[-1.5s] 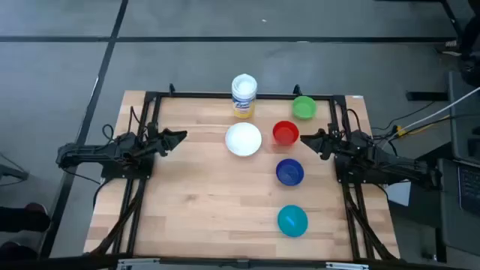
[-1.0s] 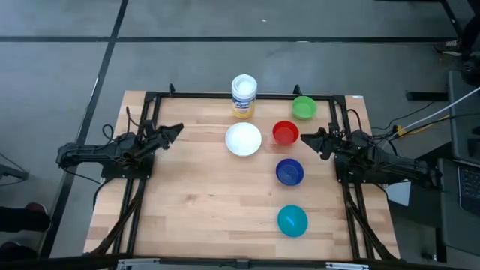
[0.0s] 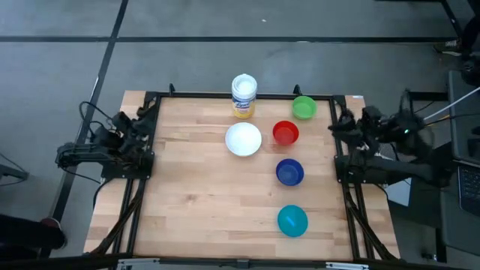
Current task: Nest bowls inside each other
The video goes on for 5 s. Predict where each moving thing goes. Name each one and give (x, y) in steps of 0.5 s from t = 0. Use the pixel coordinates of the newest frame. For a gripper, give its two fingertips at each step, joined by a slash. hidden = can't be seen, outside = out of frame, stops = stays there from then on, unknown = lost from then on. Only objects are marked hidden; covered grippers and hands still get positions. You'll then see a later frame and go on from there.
green bowl: (304, 107) (304, 107) (304, 107) (304, 107) (304, 107) (304, 107) (304, 107) (294, 111) (281, 116) (262, 124) (244, 134)
robot's left gripper: (157, 105)/(156, 111) (163, 92)/(165, 100) (162, 73)/(166, 84) (170, 67)/(175, 78) (187, 79)/(189, 90) stops
robot's right gripper: (330, 133)/(327, 127) (306, 132)/(309, 128) (303, 117)/(307, 113) (301, 114)/(304, 112) (303, 117)/(307, 112) (296, 113)/(300, 110) (294, 118)/(298, 114) (301, 114)/(301, 114) (293, 111)/(293, 111) (255, 141)/(255, 141) (242, 144)/(242, 143)

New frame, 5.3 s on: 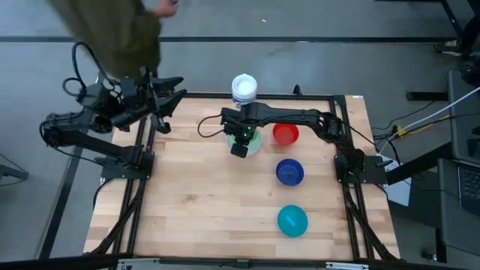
red bowl: (285, 133) (285, 133) (285, 133) (285, 133) (285, 133) (285, 133) (271, 131) (258, 129) (249, 132) (242, 135) (240, 136)
robot's left gripper: (182, 79)/(185, 90) (179, 80)/(181, 91) (180, 83)/(182, 94) (179, 88)/(180, 100) (168, 90)/(169, 102) (167, 85)/(168, 96) (172, 83)/(175, 94) (174, 82)/(177, 93) (174, 82)/(177, 93) (175, 84)/(178, 95) (164, 83)/(167, 94)
robot's right gripper: (241, 143)/(241, 143) (242, 146)/(242, 146) (238, 149)/(241, 143) (249, 144)/(250, 141) (275, 147)/(278, 142) (278, 144)/(281, 140) (283, 141)/(283, 140) (257, 138)/(257, 138) (246, 145)/(246, 145) (244, 147)/(244, 147) (243, 147)/(245, 140)

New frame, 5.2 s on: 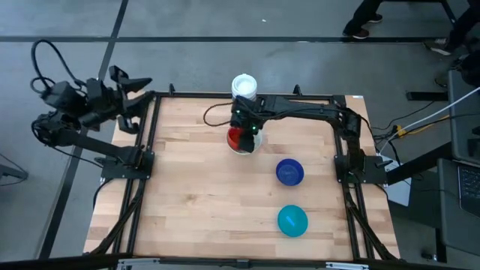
dark blue bowl: (289, 172) (289, 172) (289, 172) (289, 172) (289, 172) (289, 172) (289, 172) (289, 172) (289, 172) (285, 167) (275, 157)
robot's left gripper: (154, 81)/(157, 92) (160, 85)/(163, 96) (160, 85)/(163, 96) (160, 85)/(163, 96) (160, 85)/(163, 96) (163, 87)/(165, 98) (164, 91)/(166, 102) stops
robot's right gripper: (239, 145)/(240, 139) (236, 145)/(237, 141) (237, 146)/(238, 144) (241, 145)/(241, 145) (241, 148)/(242, 145) (237, 150)/(238, 146) (254, 162)/(255, 157) (276, 176)/(279, 170) (282, 184)/(286, 179) (280, 187)/(283, 181) (272, 175)/(272, 174)

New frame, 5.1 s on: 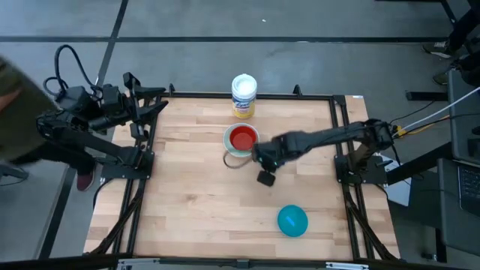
dark blue bowl: (273, 154) (252, 132) (244, 138) stops
teal bowl: (293, 221) (293, 221) (293, 221) (293, 221) (293, 221) (293, 221) (293, 221) (292, 220) (283, 202) (270, 172) (256, 142)
robot's left gripper: (167, 91)/(169, 102) (167, 90)/(170, 101) (167, 89)/(170, 100) (167, 89)/(170, 100) (168, 90)/(171, 102) (169, 95)/(171, 106) (154, 99)/(154, 110) (155, 108)/(153, 118) (155, 109)/(153, 119) (157, 108)/(156, 118) (173, 110)/(175, 119)
robot's right gripper: (265, 167)/(265, 167) (246, 148)/(246, 148) (240, 152)/(241, 152) (236, 148)/(240, 139) (235, 156)/(237, 148) (249, 199)/(250, 191) (270, 228)/(273, 221) (281, 236)/(287, 231) (282, 235)/(288, 230) (274, 210)/(274, 209) (256, 148)/(256, 148)

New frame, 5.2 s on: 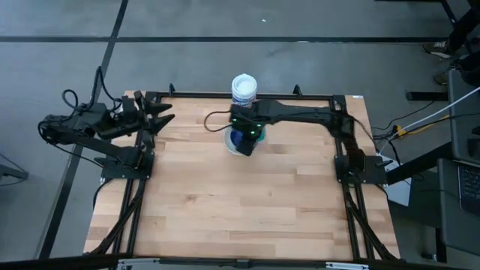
teal bowl: (251, 130) (248, 131) (245, 132) (243, 134) stops
robot's left gripper: (172, 107)/(175, 115) (168, 102)/(171, 110) (168, 102)/(171, 110) (168, 102)/(171, 110) (168, 102)/(171, 110) (168, 102)/(171, 110) (162, 107)/(164, 116) (179, 116)/(181, 123) (185, 121)/(188, 128) (188, 126)/(191, 133) (187, 128)/(189, 136)
robot's right gripper: (248, 142)/(248, 142) (245, 147)/(245, 147) (240, 149)/(243, 140) (238, 143)/(238, 143) (238, 149)/(239, 145) (244, 146)/(247, 137) (260, 145)/(260, 140) (276, 146)/(275, 141) (281, 145)/(281, 140) (286, 146)/(286, 140) (292, 144)/(291, 139)

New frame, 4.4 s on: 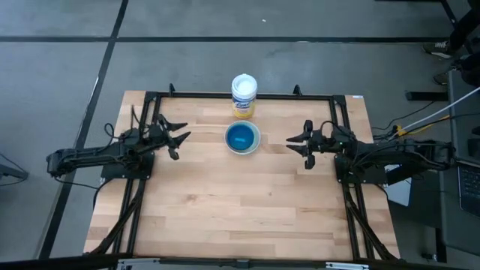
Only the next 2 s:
robot's right gripper: (286, 145)/(286, 140) (290, 143)/(289, 138) (300, 142)/(300, 137) (299, 147)/(299, 142) (299, 152)/(299, 147)

